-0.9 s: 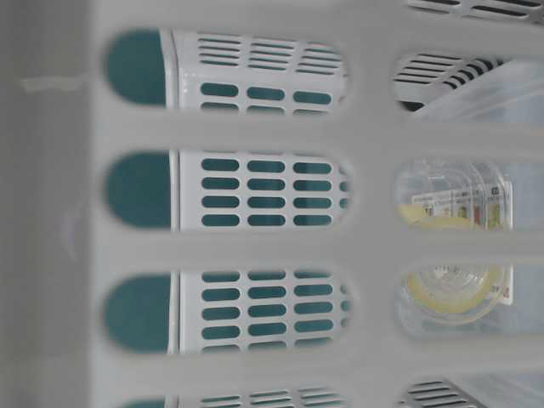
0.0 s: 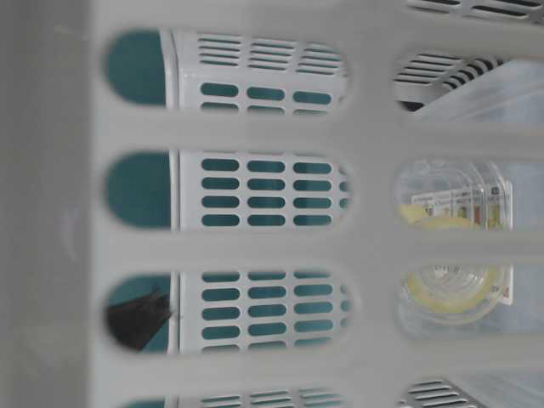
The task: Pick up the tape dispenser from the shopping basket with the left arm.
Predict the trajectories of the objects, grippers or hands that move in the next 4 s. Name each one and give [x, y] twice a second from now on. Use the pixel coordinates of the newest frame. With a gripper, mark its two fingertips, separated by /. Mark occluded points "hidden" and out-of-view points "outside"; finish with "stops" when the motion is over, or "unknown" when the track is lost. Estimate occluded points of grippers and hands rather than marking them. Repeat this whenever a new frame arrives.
clear tape dispenser with yellow tape: [452, 242] [452, 242] [450, 241] [379, 239] [212, 238] [112, 238] [116, 240] stops
black robot gripper: [172, 313]/[158, 292] [326, 291]/[304, 273] [442, 276]/[419, 261] [410, 273]/[393, 259] [240, 272]/[227, 259] [140, 273]/[128, 260] [146, 275]/[133, 261] [150, 277]/[137, 263] [150, 277]/[137, 263]

